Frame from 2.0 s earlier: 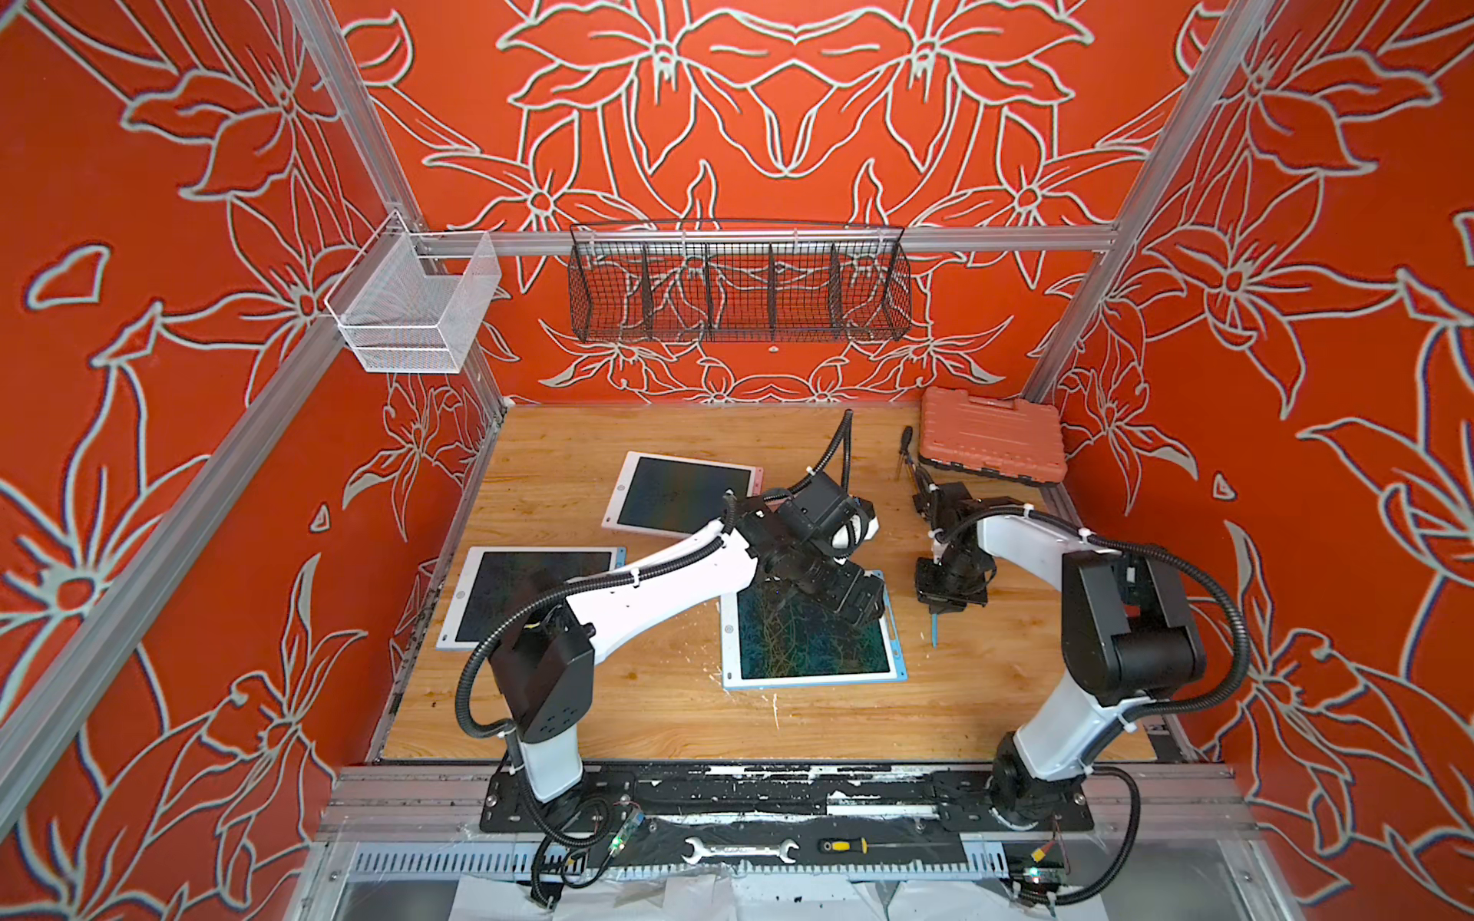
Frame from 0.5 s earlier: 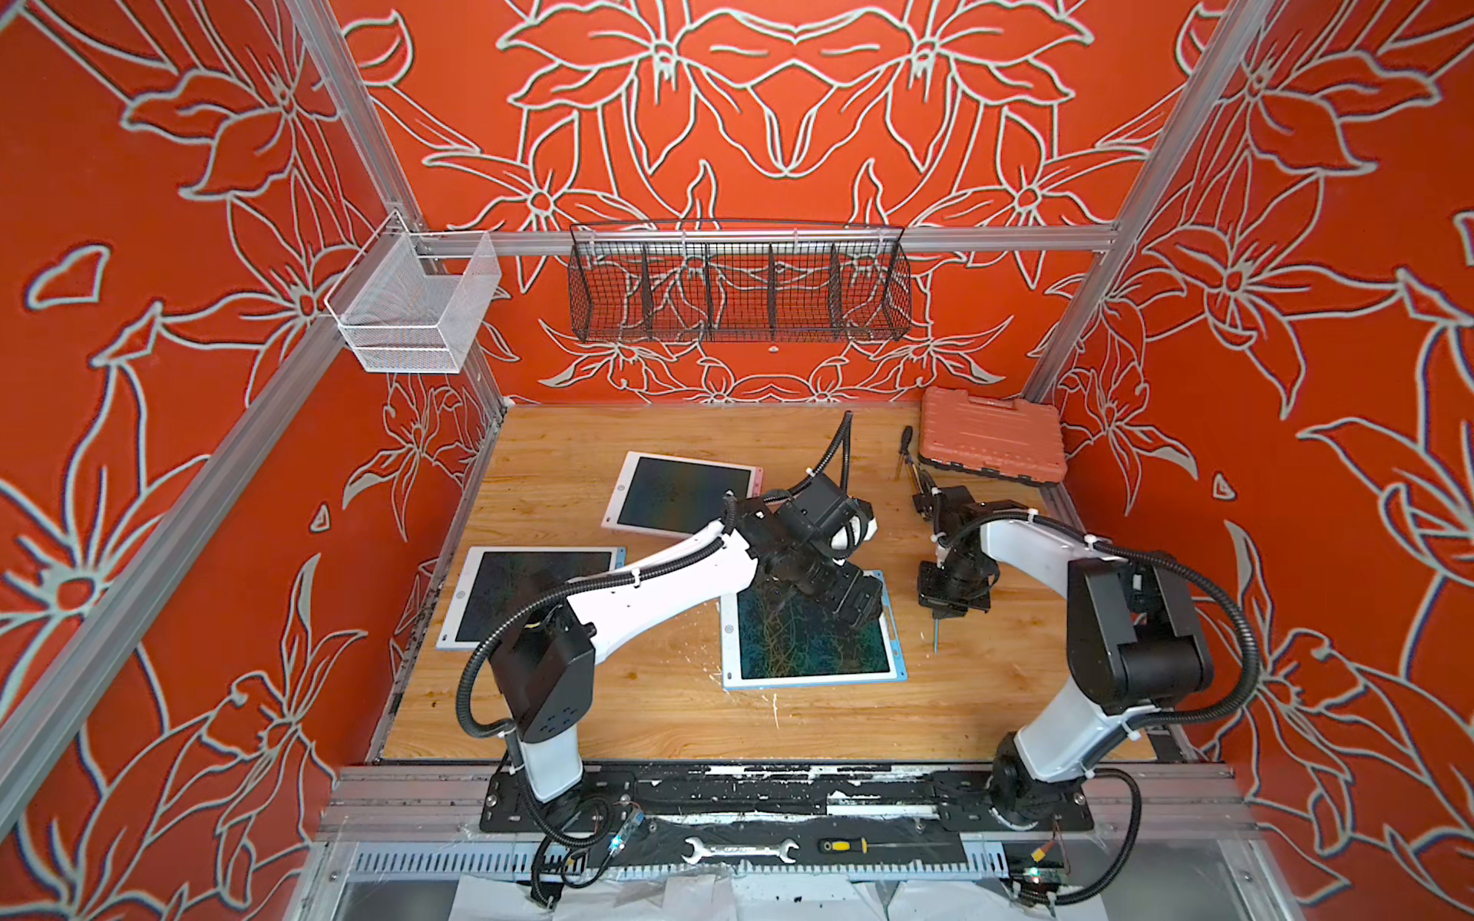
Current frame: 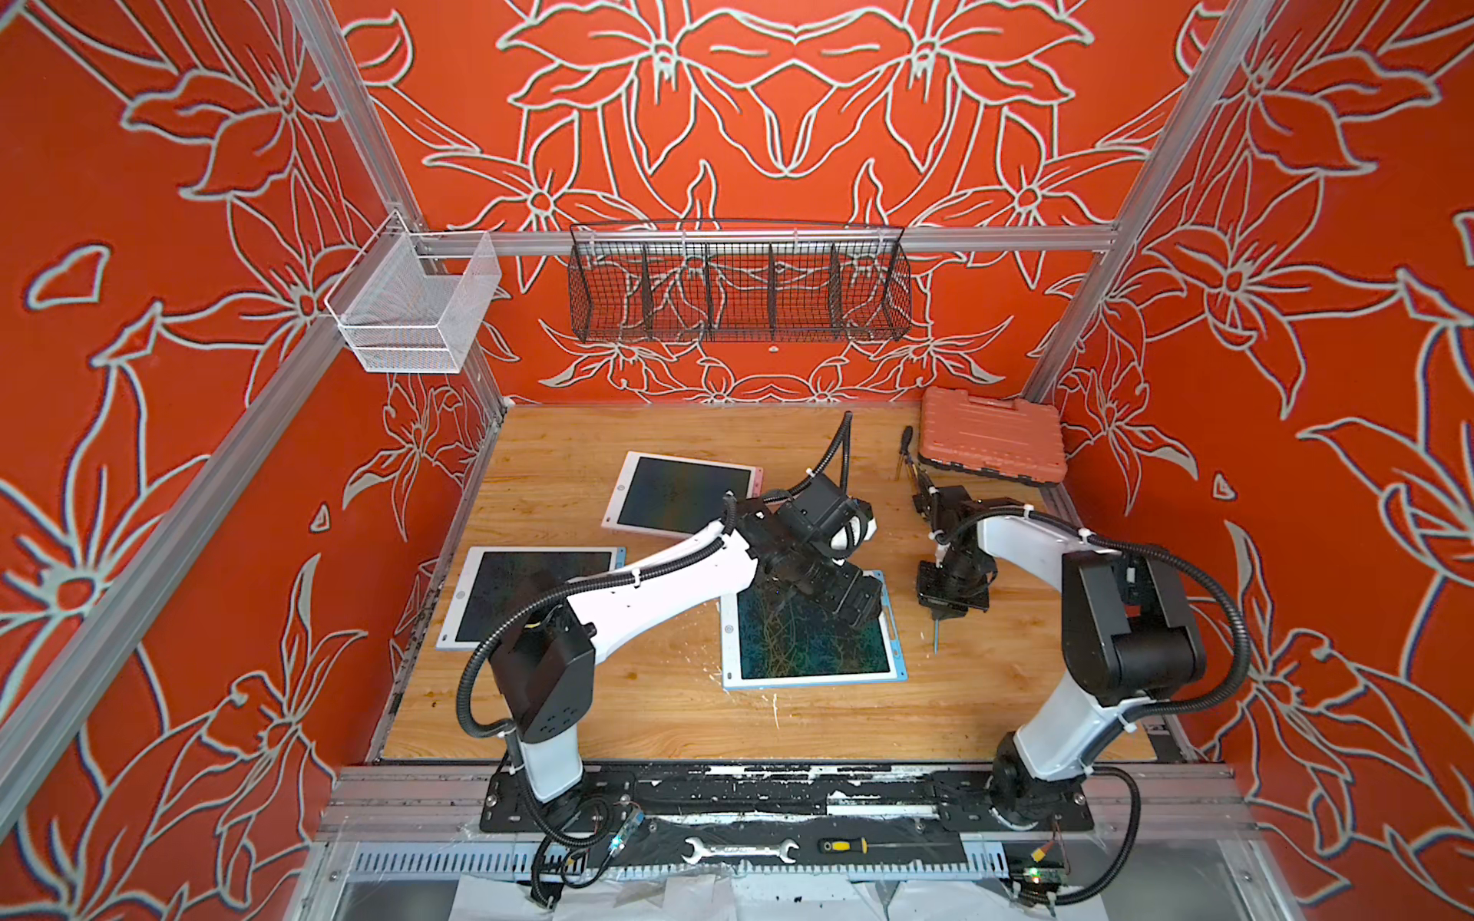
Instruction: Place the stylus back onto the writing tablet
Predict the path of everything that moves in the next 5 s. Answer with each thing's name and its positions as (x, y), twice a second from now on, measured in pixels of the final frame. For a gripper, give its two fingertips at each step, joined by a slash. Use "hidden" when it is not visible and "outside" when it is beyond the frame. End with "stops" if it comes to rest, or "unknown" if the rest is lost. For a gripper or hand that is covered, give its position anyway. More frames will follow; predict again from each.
blue stylus: (935, 619) (935, 619) (925, 618) (914, 617) (902, 616) stops
robot's right gripper: (933, 618)/(938, 619) (935, 618)/(938, 619) (930, 618)/(932, 618) (910, 609)/(912, 609) (896, 610)/(898, 610) stops

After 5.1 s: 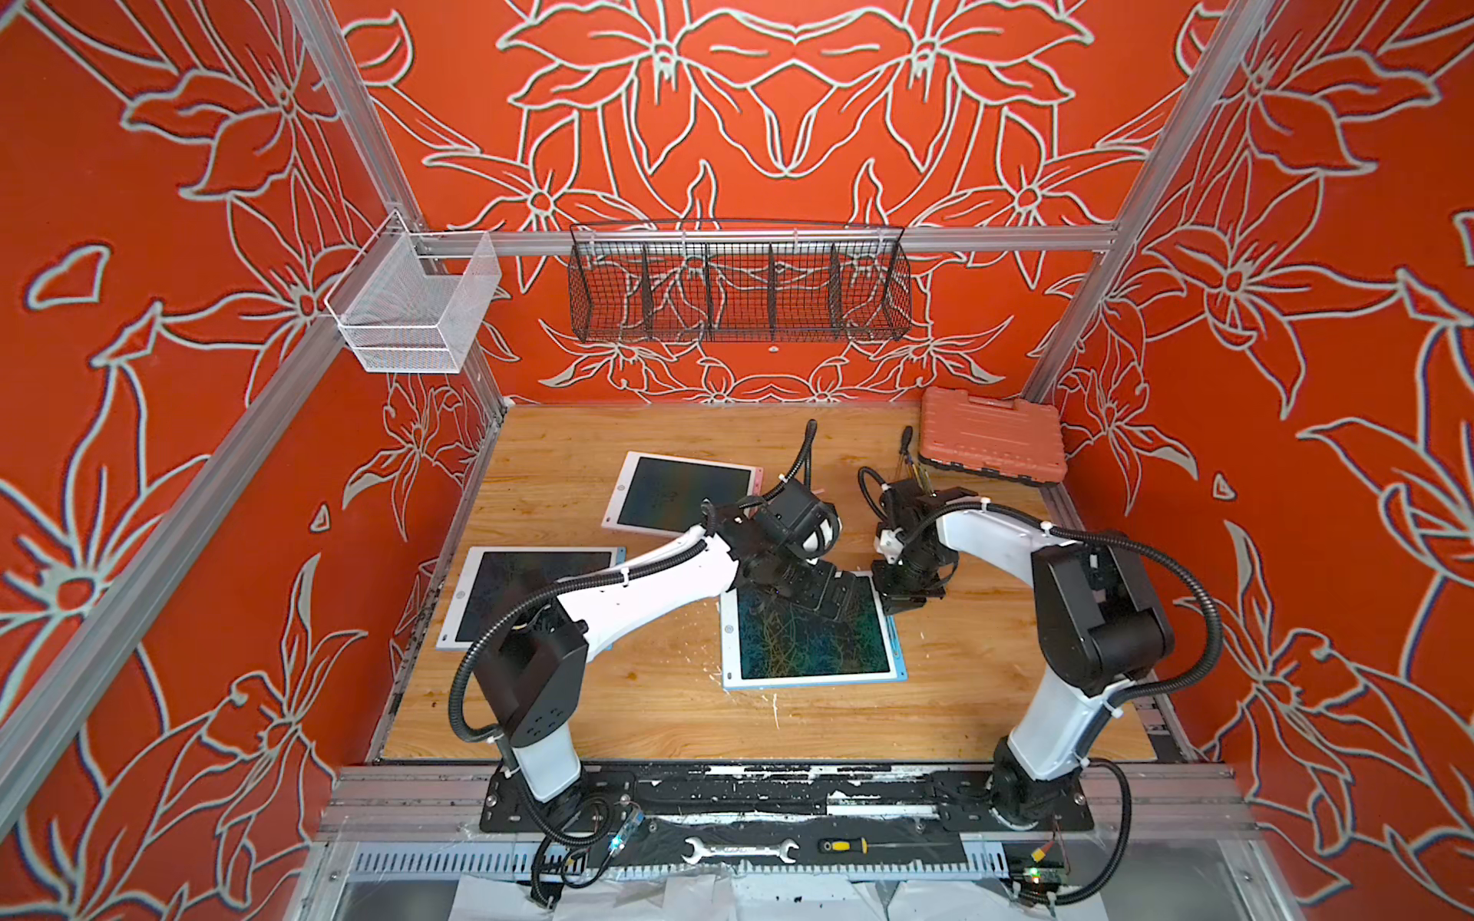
robot's right gripper: (885, 612)/(890, 612) (884, 611)/(888, 611) (885, 611)/(888, 611) (885, 613)/(887, 613) (886, 613)/(889, 613) (884, 614)/(891, 614) (883, 614)/(892, 614) (877, 596)/(885, 596) (878, 578)/(882, 579) stops

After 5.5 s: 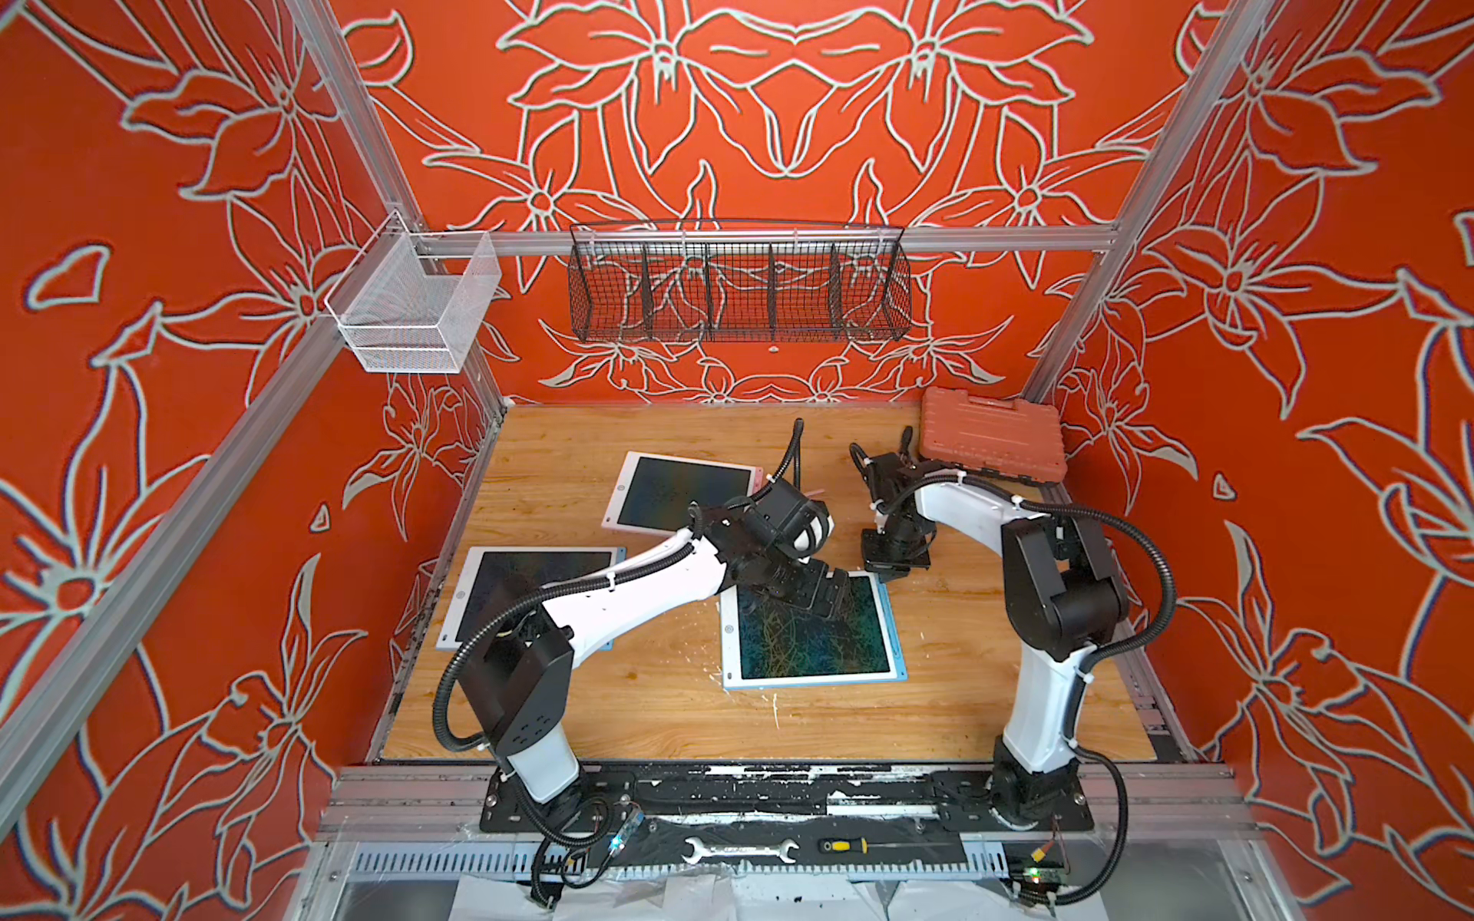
robot's right gripper: (882, 579)/(884, 579) (881, 579)/(883, 579) (883, 581)/(884, 581) (883, 581)/(884, 581) (884, 582)/(885, 582) (886, 583)/(887, 583) (891, 576)/(895, 576) (887, 568)/(898, 569) (892, 616)/(902, 618) stops

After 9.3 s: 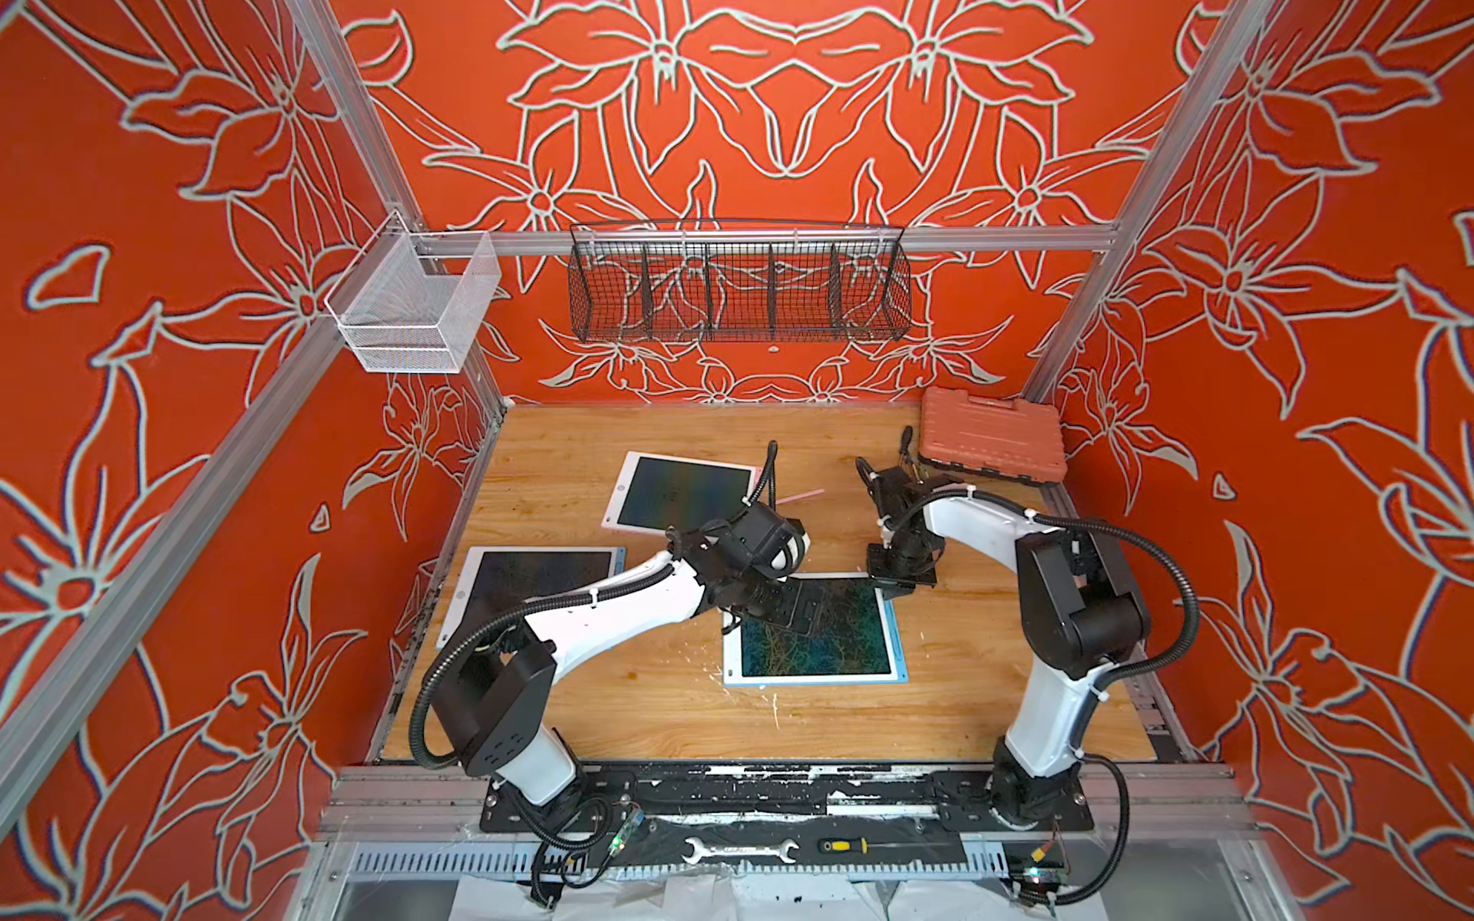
blue stylus: (889, 612) (889, 612) (889, 612) (889, 612) (889, 612) (889, 612) (889, 612) (889, 612) (893, 612) (911, 610) (950, 608)
blue-edged writing tablet: (811, 629) (811, 629) (811, 629) (811, 629) (811, 629) (811, 629) (811, 629) (811, 629) (815, 628) (833, 626) (872, 624)
robot's left gripper: (778, 609)/(829, 622) (775, 607)/(826, 619) (770, 604)/(822, 615) (751, 608)/(802, 612) (736, 606)/(786, 605) (718, 607)/(768, 600) (701, 624)/(750, 612) (701, 635)/(749, 621) (716, 632)/(764, 618) (745, 631)/(794, 619) (787, 627)/(835, 617)
robot's right gripper: (886, 597)/(887, 597) (886, 595)/(889, 596) (894, 601)/(897, 602) (894, 620)/(897, 621) (892, 627)/(895, 627) (890, 626)/(895, 627) (871, 587)/(899, 592) (867, 566)/(912, 574) (872, 560)/(918, 568) (881, 558)/(929, 565) (893, 559)/(943, 566)

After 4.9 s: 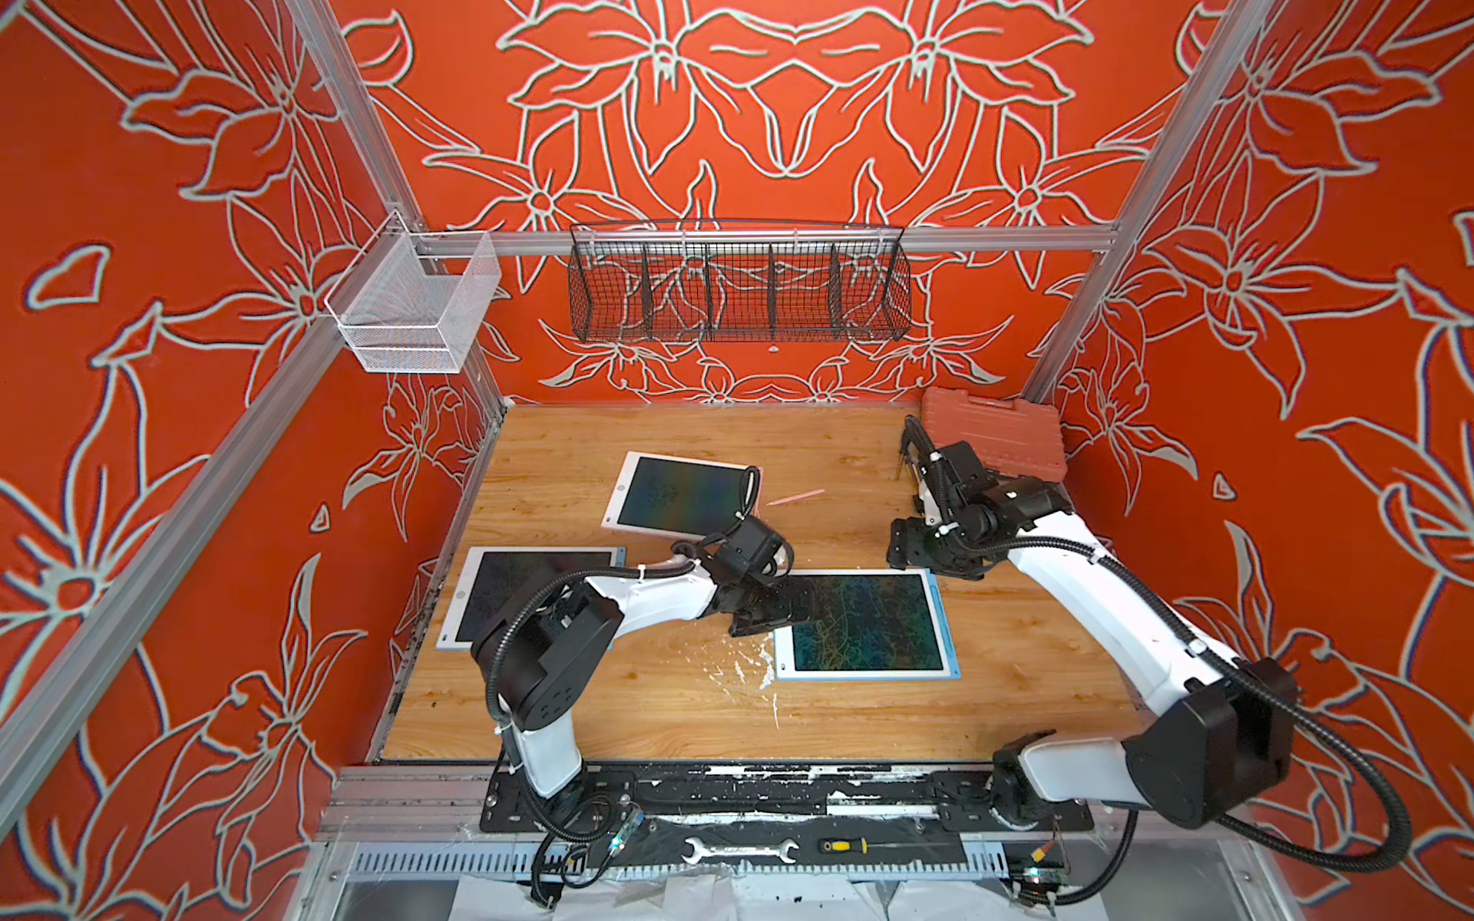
blue stylus: (940, 608) (979, 608) (1004, 600) (1018, 595) (1024, 596) (1032, 599) (1036, 601) (1036, 601) (1036, 601) hidden hidden
blue-edged writing tablet: (861, 624) (900, 624) (929, 618) (944, 614) (950, 611) stops
robot's left gripper: (775, 628)/(824, 618) (814, 626)/(863, 617) (844, 625)/(894, 617) (856, 620)/(906, 612) (853, 588)/(902, 578) (867, 586)/(917, 577) (839, 544)/(889, 539) (731, 513)/(779, 497) (641, 509)/(684, 484) (595, 501)/(634, 473) (595, 494)/(630, 465)
robot's right gripper: (890, 558)/(939, 565) (900, 555)/(950, 562) (913, 557)/(965, 564) (921, 556)/(973, 563) (929, 554)/(981, 562) (934, 555)/(987, 563) (929, 543)/(980, 556) (898, 538)/(944, 556) (851, 515)/(892, 537) (804, 499)/(841, 521) (779, 492)/(814, 513)

